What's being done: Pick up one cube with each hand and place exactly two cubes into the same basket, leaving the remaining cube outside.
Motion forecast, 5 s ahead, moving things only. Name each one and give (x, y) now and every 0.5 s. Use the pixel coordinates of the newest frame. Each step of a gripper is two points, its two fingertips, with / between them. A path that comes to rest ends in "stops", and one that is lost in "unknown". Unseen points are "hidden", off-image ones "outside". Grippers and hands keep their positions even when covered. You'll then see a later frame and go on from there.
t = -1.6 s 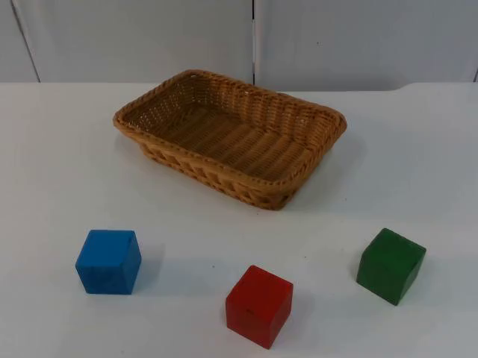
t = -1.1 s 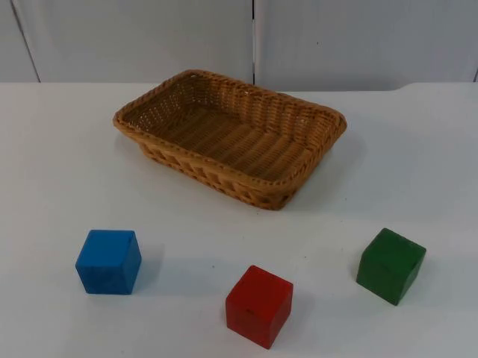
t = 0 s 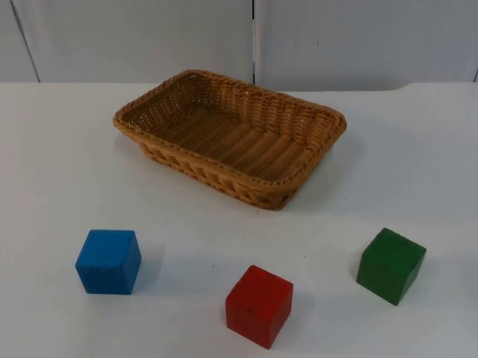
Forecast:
robot's left gripper: outside outside outside outside outside outside/(19, 139) outside/(73, 159) (20, 190)/(95, 191) (39, 201)/(109, 202) (51, 232)/(118, 233) (62, 246)/(127, 246)
robot's right gripper: outside outside outside outside outside outside (326, 253)/(379, 201) (272, 281)/(320, 219) (255, 299)/(302, 239) (247, 325)/(293, 266) (238, 333)/(283, 276)

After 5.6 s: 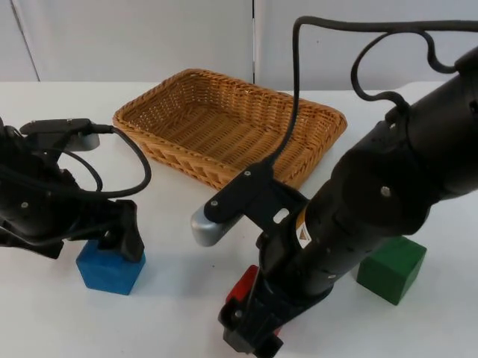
blue cube: (111, 263) (111, 263) (111, 263) (107, 228) (104, 193) (81, 153) (54, 111) (47, 89) (55, 84) (79, 75) (119, 63)
red cube: (259, 306) (259, 306) (260, 305) (253, 255) (246, 205) (256, 150) (269, 93) (324, 59) (375, 47) (361, 63) (333, 83)
robot's left gripper: (67, 252)/(130, 254) (83, 259)/(143, 268) (82, 262)/(142, 272) (97, 271)/(129, 276) (98, 213)/(131, 217) (59, 142)/(98, 147) (31, 105)/(73, 111) (32, 97)/(75, 100) (45, 94)/(88, 94) (66, 98)/(106, 100) (112, 68)/(146, 71)
robot's right gripper: (238, 335)/(282, 278) (238, 335)/(282, 278) (236, 332)/(280, 276) (252, 331)/(276, 301) (238, 254)/(265, 225) (249, 122)/(284, 96) (264, 102)/(300, 76) (312, 82)/(348, 63) (365, 71)/(401, 56) (356, 81)/(391, 66) (322, 105)/(354, 93)

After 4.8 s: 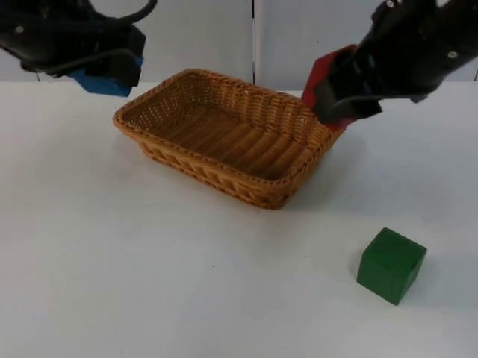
blue cube: (106, 66) (135, 67) (159, 82) (167, 105) (169, 116) (178, 125) (181, 129) stops
red cube: (338, 88) (316, 85) (278, 97) (267, 107) (268, 133) (264, 137) stops
robot's left gripper: (95, 76)/(131, 79) (134, 70)/(164, 75) (154, 86)/(182, 91) (160, 108)/(187, 112) (162, 116)/(188, 120) (161, 119)/(192, 123) (157, 82)/(201, 86) outside outside outside outside
robot's right gripper: (330, 113)/(363, 98) (300, 101)/(330, 90) (266, 112)/(293, 102) (256, 125)/(282, 115) (257, 148)/(282, 138) (255, 148)/(283, 137) (254, 79)/(289, 66) outside outside outside outside

